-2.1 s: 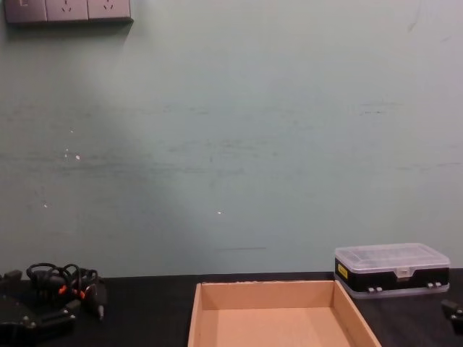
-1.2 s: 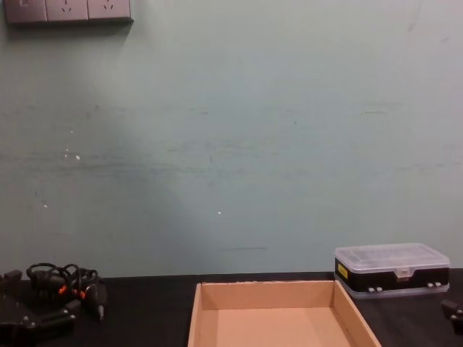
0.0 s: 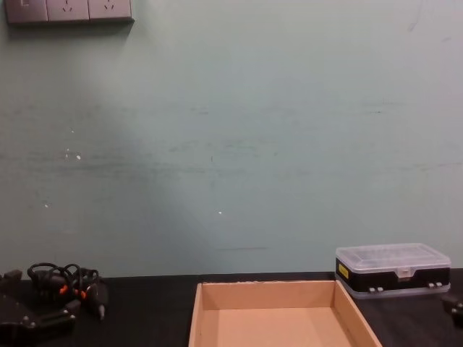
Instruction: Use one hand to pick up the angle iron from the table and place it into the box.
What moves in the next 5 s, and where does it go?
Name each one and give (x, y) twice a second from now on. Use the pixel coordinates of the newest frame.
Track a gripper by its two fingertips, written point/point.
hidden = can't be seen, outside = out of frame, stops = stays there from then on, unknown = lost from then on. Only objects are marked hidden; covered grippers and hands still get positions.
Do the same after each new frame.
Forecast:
robot's right gripper: (447, 303)/outside (437, 276)/outside (414, 293)/(452, 265) (393, 333)/(430, 310) outside outside outside outside outside outside outside

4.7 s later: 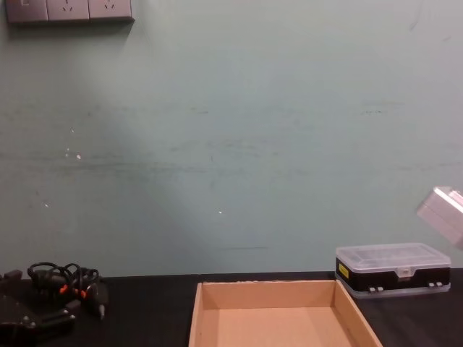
grey angle bracket: hidden hidden (344, 300) (335, 297) (328, 328) (333, 342) (337, 345) stops
robot's right gripper: outside outside (352, 265)/(357, 262) (341, 286)/(345, 283) (333, 319)/(336, 315) (330, 325)/(334, 321) (323, 323)/(342, 308) (327, 305)/(362, 276) (363, 288)/(393, 253) outside/(408, 320) outside

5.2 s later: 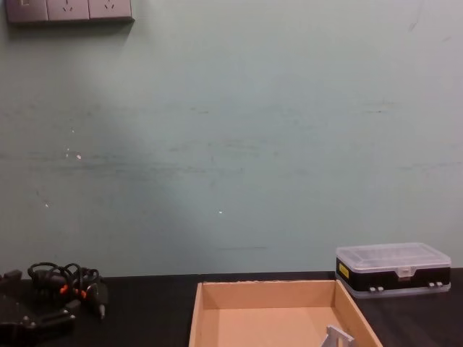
grey angle bracket: hidden hidden hidden hidden hidden hidden hidden hidden (315, 299) (287, 302) (278, 324)
robot's right gripper: outside outside outside outside outside outside outside outside (306, 310)/(321, 288) (279, 309)/(296, 289) (269, 335)/(285, 315)

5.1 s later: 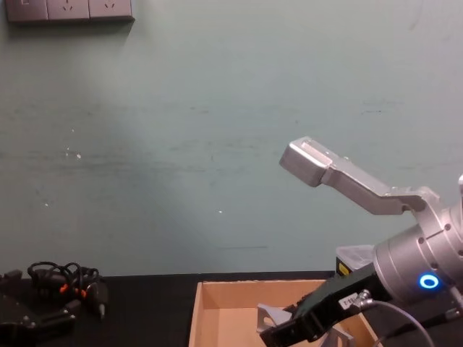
grey angle bracket: (276, 328) (276, 338) (276, 346) stops
robot's right gripper: (268, 340)/(284, 320) outside/(283, 329) (262, 333)/(293, 296) (276, 304)/(306, 264) outside/(327, 301) outside outside outside outside outside outside

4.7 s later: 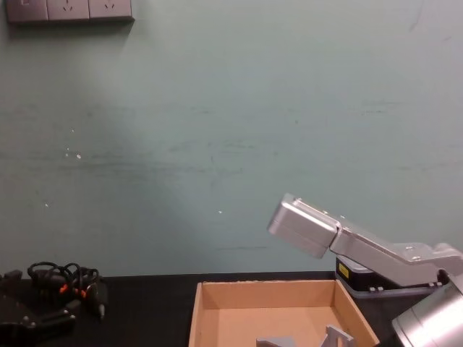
grey angle bracket: hidden hidden hidden (299, 312) (295, 304) (289, 291) (285, 283) (292, 301) (299, 318) (304, 328) (305, 329)
robot's right gripper: outside outside outside outside/(266, 329) (273, 276)/(291, 260) (265, 263)/(285, 255) (257, 271)/(278, 264) (264, 302)/(284, 293) (275, 315)/(295, 305) (268, 313)/(302, 296) (261, 286)/(303, 262)

